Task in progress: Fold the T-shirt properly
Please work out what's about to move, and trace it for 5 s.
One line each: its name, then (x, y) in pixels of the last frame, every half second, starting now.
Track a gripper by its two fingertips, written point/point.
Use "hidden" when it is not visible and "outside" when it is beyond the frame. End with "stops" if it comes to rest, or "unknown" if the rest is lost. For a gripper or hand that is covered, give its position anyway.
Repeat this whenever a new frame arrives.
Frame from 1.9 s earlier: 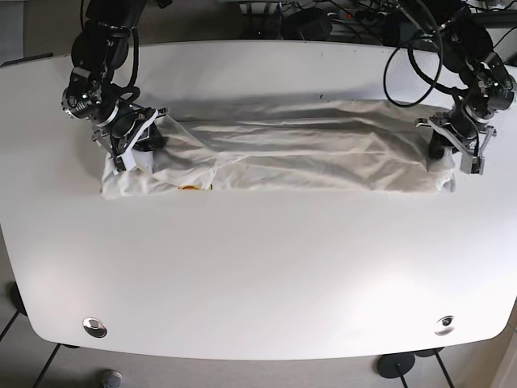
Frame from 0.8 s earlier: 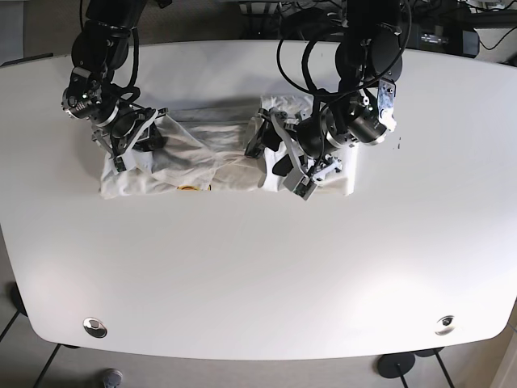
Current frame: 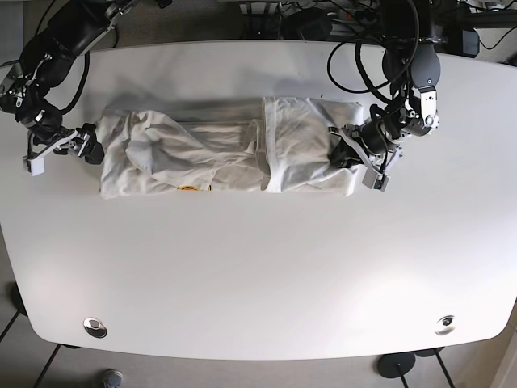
white T-shirt with yellow print: (234, 150) (234, 150) (239, 154) (267, 152) (275, 150) (278, 149) (279, 149) (279, 149) (282, 149) (289, 151) (296, 153)
robot's left gripper: (344, 172)/(340, 171) (345, 177)/(341, 176) (342, 166)/(339, 165) (323, 163)/(320, 162) (323, 163)/(319, 162) (408, 181)/(404, 181) (446, 159)/(442, 159) (432, 166)/(427, 164) (309, 148)/(305, 144) (317, 137)/(313, 135) (325, 143)/(321, 140)
robot's right gripper: (98, 164)/(69, 155) (142, 162)/(115, 155) (121, 167)/(119, 167) (231, 171)/(228, 173) (306, 153)/(303, 156) (325, 138)/(297, 165) (311, 134)/(284, 161) (359, 112)/(351, 122) (258, 189)/(246, 195) (234, 154)/(230, 155) (227, 210)/(224, 212)

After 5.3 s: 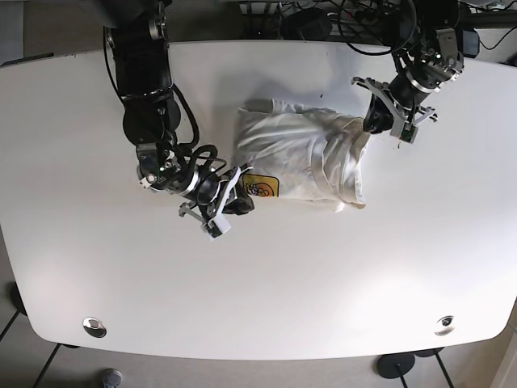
white T-shirt with yellow print: (301, 154) (301, 150) (299, 147) (297, 154) (295, 167) (294, 174) (295, 174) (294, 174) (293, 177) (321, 181) (448, 166)
robot's left gripper: (374, 137)/(370, 135) (359, 209)/(355, 208) (361, 170)/(357, 168) (348, 174)/(344, 173) (351, 236)/(344, 232) (328, 152)/(321, 147) (327, 140)/(320, 136) (329, 148)/(321, 143) (324, 215)/(289, 209) (337, 196)/(306, 184) (485, 171)/(459, 162)
robot's right gripper: (246, 209)/(243, 211) (235, 166)/(231, 168) (220, 185)/(216, 187) (225, 162)/(222, 164) (238, 150)/(235, 152) (274, 190)/(271, 193) (265, 201)/(262, 203) (255, 238)/(252, 240) (211, 242)/(207, 243) (212, 236)/(209, 237) (210, 237)/(206, 238)

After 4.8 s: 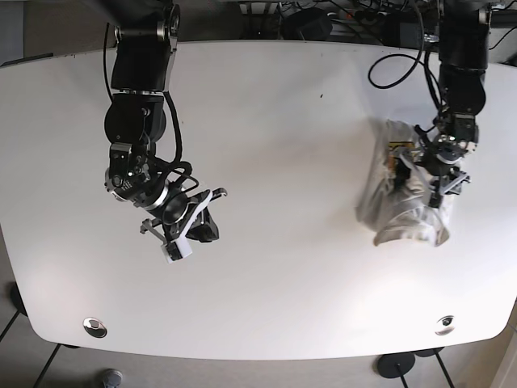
white T-shirt with yellow print: (408, 187) (509, 136) stops
robot's left gripper: (435, 188)/(407, 179) outside (477, 198)/(450, 179) (374, 185)/(340, 172) (374, 53)/(346, 47) (374, 83)/(345, 78) (374, 100)/(338, 96) (374, 104)/(337, 100) (378, 105)/(341, 100) (376, 111)/(340, 106) (386, 115)/(350, 111)
robot's right gripper: (212, 237)/(208, 238) (206, 208)/(202, 210) (205, 180)/(201, 181) (156, 161)/(152, 163) (152, 71)/(148, 72) (185, 118)/(175, 123) (291, 170)/(275, 196) (317, 196)/(301, 218) (282, 195)/(281, 197) (220, 144)/(218, 145) (291, 182)/(268, 206)

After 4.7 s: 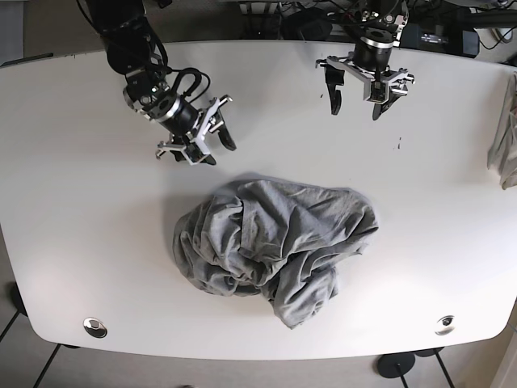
gray T-shirt with black lettering: (272, 244) (271, 245) (271, 247) (259, 229) (247, 211) (243, 203) (246, 217) (249, 241) (237, 302) (241, 311) (246, 311)
robot's left gripper: (376, 113)/(341, 108) (387, 116)/(351, 112) (387, 116)/(351, 112) (386, 116)/(350, 112) (387, 116)/(351, 112) (404, 119)/(368, 117) (406, 119)/(369, 117) (404, 125)/(367, 122) (377, 166)/(338, 159) (331, 200)/(296, 190) (274, 210)/(239, 204)
robot's right gripper: (232, 152)/(214, 164) (315, 192)/(294, 216) (294, 204)/(290, 208) (225, 140)/(223, 141) (241, 129)/(211, 151) (301, 136)/(276, 161) (294, 149)/(293, 151) (290, 310)/(288, 312) outside outside outside

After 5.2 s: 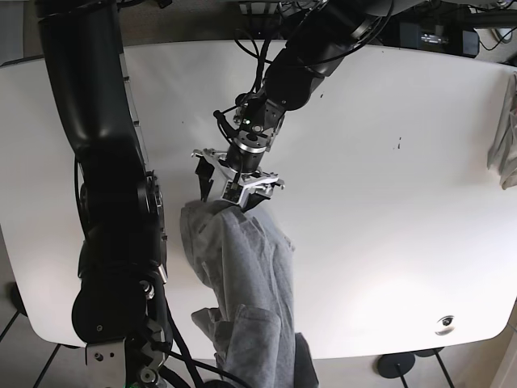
gray T-shirt with black lettering: (246, 311) (253, 313) (271, 312) (289, 311) (299, 282) (282, 213) (277, 179) (275, 167) stops
robot's left gripper: (246, 222)/(213, 210) (254, 234)/(250, 232) (364, 258)/(361, 257) (503, 360)/(500, 360) (454, 257)/(452, 256) (432, 166)/(430, 165) (443, 120)/(425, 116) (460, 137)/(430, 131) (500, 122)/(483, 124) (496, 171)/(468, 171) (448, 186)/(422, 190)
robot's right gripper: outside outside outside outside (157, 308)/(155, 308) (119, 190)/(117, 190) (116, 133)/(114, 133) (134, 189)/(98, 192) (161, 224)/(130, 227) (170, 220)/(169, 220) (172, 216)/(171, 216)

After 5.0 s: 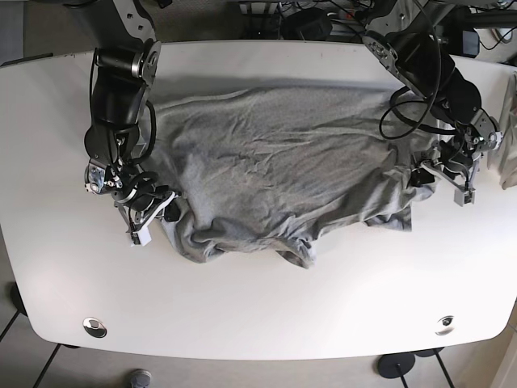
gray T-shirt with black lettering: (279, 167) (280, 221) (282, 274) (282, 306) (277, 250) (275, 193) (277, 167) (276, 169) stops
robot's left gripper: (448, 186)/(422, 190) (450, 188)/(447, 188) (462, 249)/(458, 249) outside (473, 321)/(469, 320) (445, 142)/(443, 141) (456, 91)/(434, 87) (475, 173)/(449, 168) (450, 151)/(429, 145) (488, 183)/(465, 180) (486, 215)/(453, 221)
robot's right gripper: (172, 216)/(171, 216) (170, 209)/(168, 209) (135, 273)/(133, 273) outside (101, 315)/(100, 316) (109, 145)/(108, 145) (114, 106)/(93, 110) (106, 160)/(72, 165) (128, 136)/(93, 144) (137, 173)/(105, 175) (132, 172)/(130, 173)

